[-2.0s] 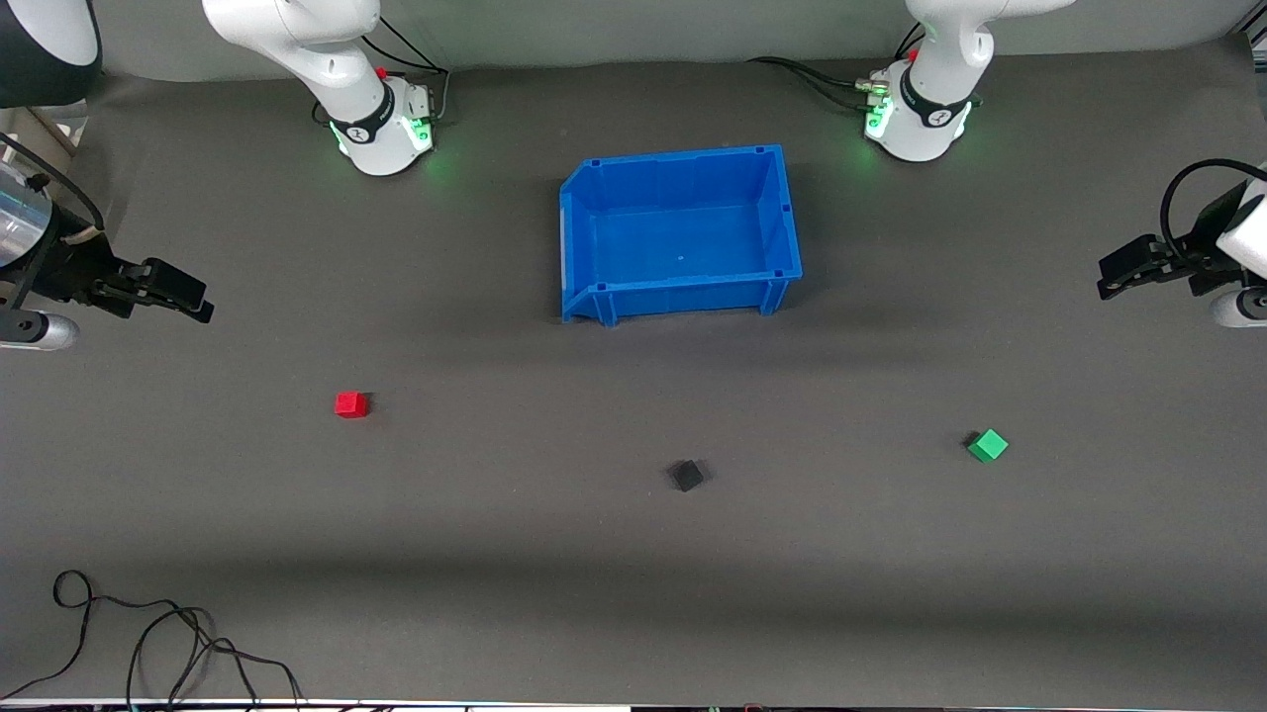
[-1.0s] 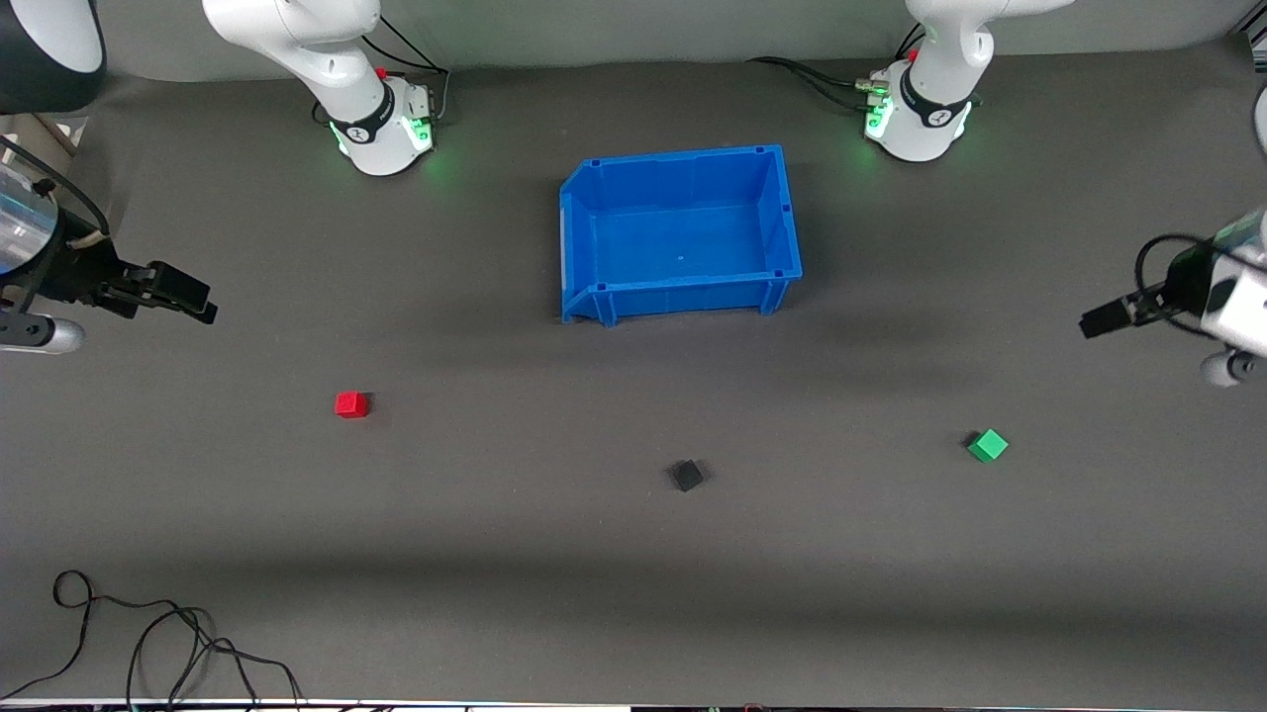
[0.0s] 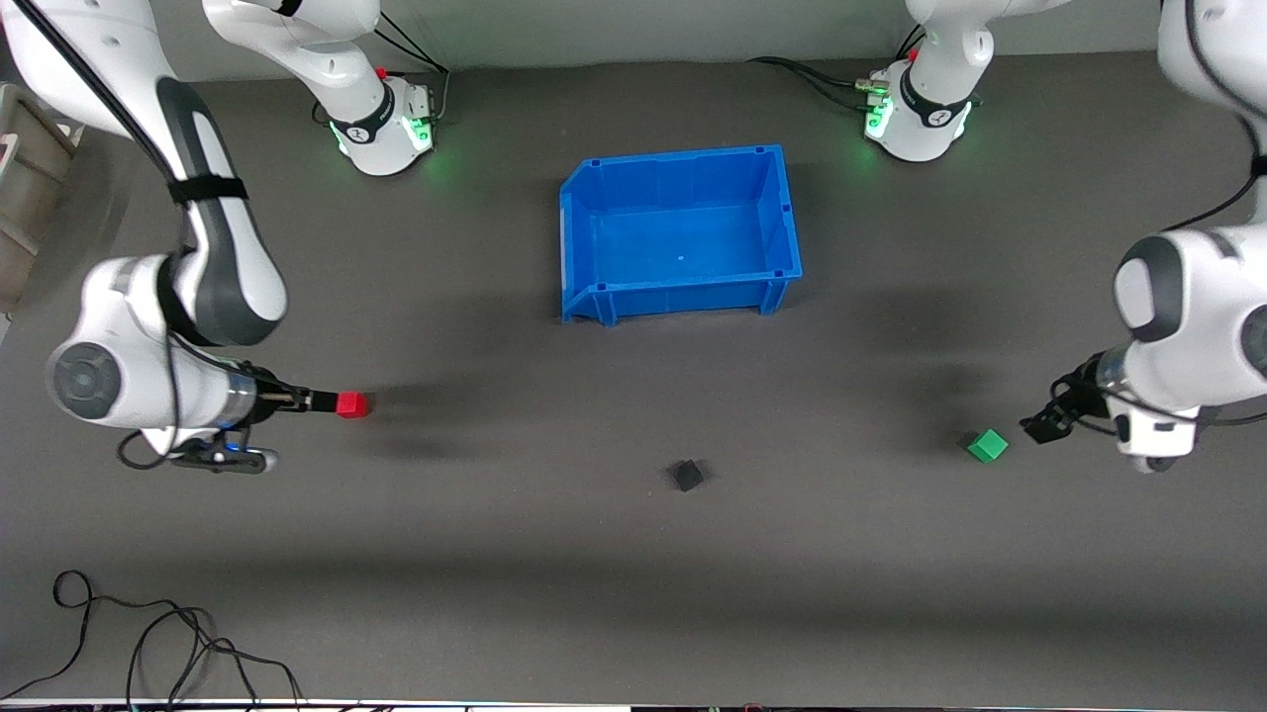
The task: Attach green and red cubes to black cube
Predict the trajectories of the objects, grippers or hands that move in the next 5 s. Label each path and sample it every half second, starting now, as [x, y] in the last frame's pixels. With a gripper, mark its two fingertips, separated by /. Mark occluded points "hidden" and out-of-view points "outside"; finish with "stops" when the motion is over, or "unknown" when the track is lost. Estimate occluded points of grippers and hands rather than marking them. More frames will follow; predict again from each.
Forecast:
red cube: [350, 405] [350, 405] [350, 405] [350, 405] [350, 405] [350, 405] [350, 405] [351, 405] [360, 405] [373, 406] [463, 410]
green cube: [988, 445] [988, 445] [987, 446] [990, 451] [990, 460] [951, 471] [928, 477] [919, 480] [857, 474] [795, 468] [741, 450]
robot's left gripper: [1027, 425]/[1065, 384] [991, 462]/[1021, 423] [983, 469]/[1004, 442] [989, 470]/[1002, 453] [998, 480]/[1010, 461] [955, 490]/[961, 467] [937, 495]/[941, 472] [937, 502]/[940, 477] [879, 493]/[876, 468] [811, 476]/[801, 454] [753, 453]/[742, 434]
robot's right gripper: [277, 397]/[332, 402] [314, 404]/[365, 407] [323, 412]/[372, 412] [326, 412]/[374, 412] [331, 411]/[376, 411] [339, 414]/[371, 414] [341, 414]/[368, 414] [344, 415]/[364, 415] [360, 414]/[375, 427] [364, 401]/[374, 422] [468, 396]/[470, 420]

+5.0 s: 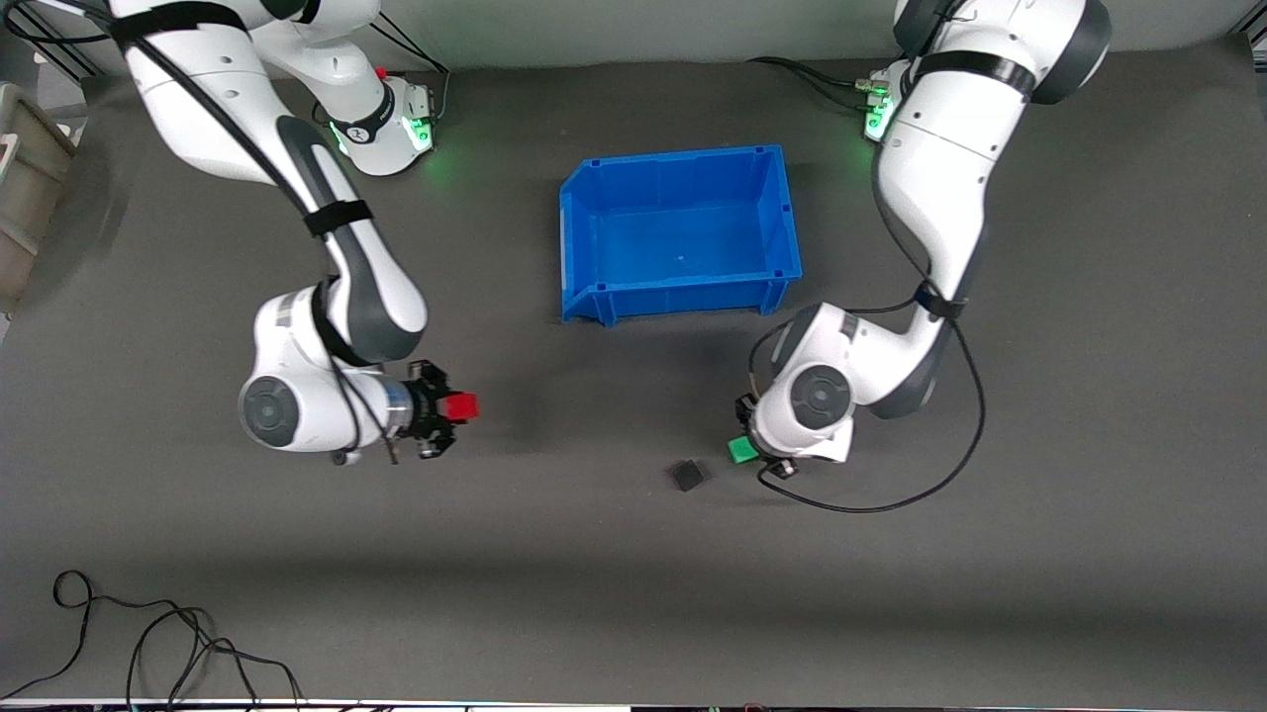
red cube: [459, 407] [504, 436] [553, 454] [573, 451] [592, 447] [610, 443] [606, 450] stops
green cube: [742, 449] [726, 458] [715, 464] [696, 461] [675, 457] [655, 453] [649, 458] stops
black cube: [687, 475] [687, 475] [689, 475] [671, 467] [652, 458] [633, 450] [627, 454] stops
robot's left gripper: [757, 454]/[745, 435] [742, 460]/[728, 442] [733, 469]/[719, 451] [720, 463]/[707, 445] [679, 458]/[671, 438] [668, 464]/[664, 442] [663, 462]/[660, 440] [666, 475]/[660, 423] [802, 494]/[806, 434] [940, 461]/[967, 404] [1037, 373]/[1087, 332]
robot's right gripper: [460, 396]/[463, 420] [506, 422]/[503, 445] [550, 443]/[545, 466] [583, 439]/[580, 461] [601, 434]/[599, 456] [605, 431]/[603, 454] [601, 439]/[598, 461] [610, 436]/[603, 490] [551, 421]/[550, 486] [344, 304]/[379, 366] [164, 256]/[236, 281]

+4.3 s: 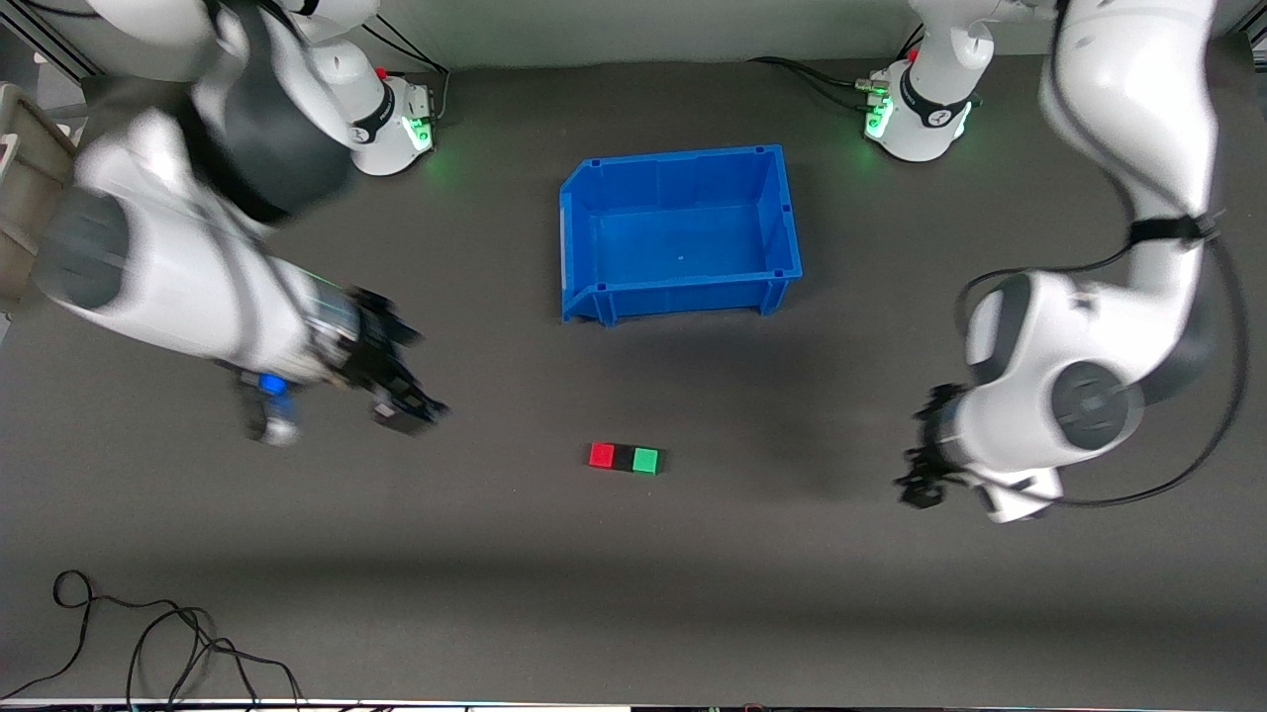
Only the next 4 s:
robot's left gripper: [900, 482]/[918, 422] [1010, 409]/[1051, 361] [1068, 324]/[1130, 291] [1088, 309]/[1169, 305] [1111, 315]/[1194, 311] [1112, 314]/[1196, 310] [1096, 312]/[1180, 307] [1096, 314]/[1181, 306] [1084, 316]/[1169, 306]
robot's right gripper: [417, 343]/[441, 409] [216, 258]/[275, 299] [120, 292]/[197, 296] [118, 313]/[194, 310] [130, 302]/[205, 297] [110, 305]/[184, 303] [120, 305]/[196, 301] stops

